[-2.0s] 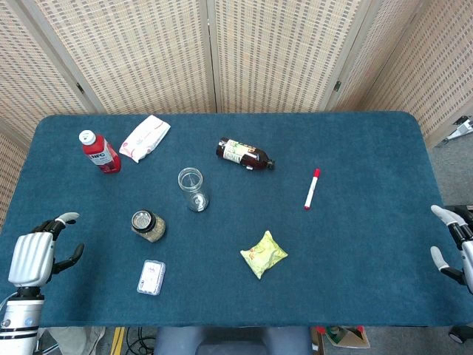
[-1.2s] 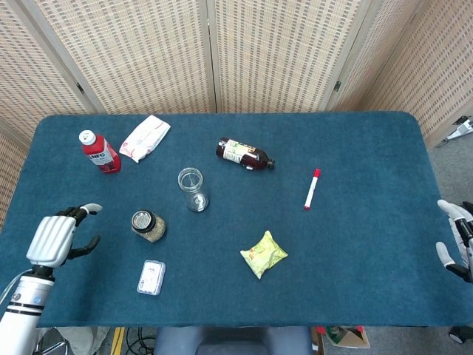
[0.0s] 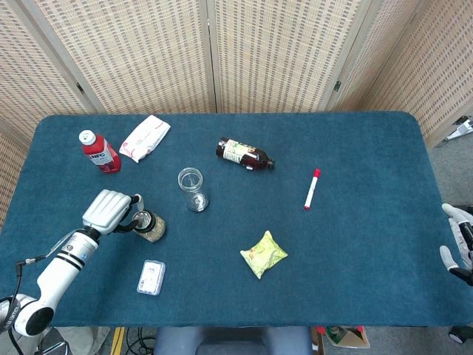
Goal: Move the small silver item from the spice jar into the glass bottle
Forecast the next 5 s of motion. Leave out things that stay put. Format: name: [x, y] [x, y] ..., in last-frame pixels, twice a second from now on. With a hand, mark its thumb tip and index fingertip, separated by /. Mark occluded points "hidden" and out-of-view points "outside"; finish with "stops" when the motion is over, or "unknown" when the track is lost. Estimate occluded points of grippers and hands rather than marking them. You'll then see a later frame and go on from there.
small silver strainer: [141, 220] [141, 220] [141, 220] [141, 220] [141, 217] [141, 210] [149, 198] [176, 187] [190, 181] stops
left robot hand: [137, 221]/[140, 209] [138, 223]/[140, 215] [139, 221]/[139, 216] [140, 220]/[138, 217] [140, 218]/[137, 215] [139, 211]/[137, 208] [147, 198]/[144, 194] [174, 186]/[172, 182] [189, 180]/[188, 176] [187, 176]/[185, 173] [185, 175]/[186, 172]
right robot hand: [442, 247]/[443, 206] [444, 248]/[446, 206] [446, 248]/[448, 206] [447, 247]/[449, 206] [445, 246]/[448, 205] [445, 246]/[447, 205] [443, 246]/[445, 205] [443, 245]/[444, 203] [447, 246]/[448, 204] [450, 248]/[453, 206] [451, 248]/[454, 206]

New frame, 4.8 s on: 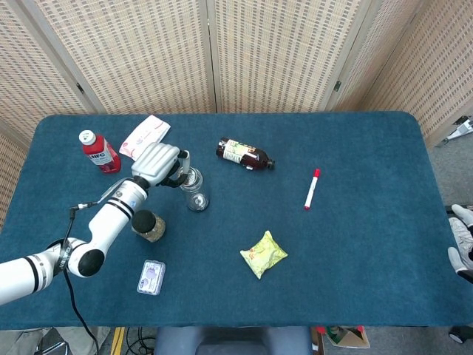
left robot hand: [186, 175]/[185, 172] [185, 173]/[188, 171] [185, 173]/[191, 170] [183, 177]/[190, 168] [179, 186]/[186, 171] [179, 192]/[186, 177] [181, 194]/[188, 178] [183, 195]/[190, 181] [182, 194]/[190, 181] [180, 189]/[190, 175] [180, 184]/[190, 169]
right robot hand: [450, 248]/[453, 206] [452, 249]/[455, 207] [454, 249]/[457, 207] [454, 248]/[457, 206] [454, 249]/[457, 207] [454, 250]/[457, 207] [455, 250]/[459, 208] [457, 250]/[461, 209] stops

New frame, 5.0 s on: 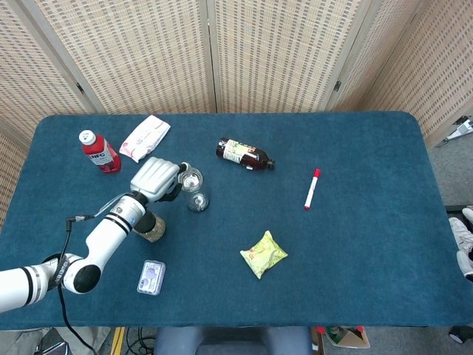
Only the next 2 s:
left robot hand: [180, 184]/[190, 169] [180, 185]/[189, 170] [180, 185]/[189, 170] [175, 186]/[183, 169] [149, 186]/[157, 163]

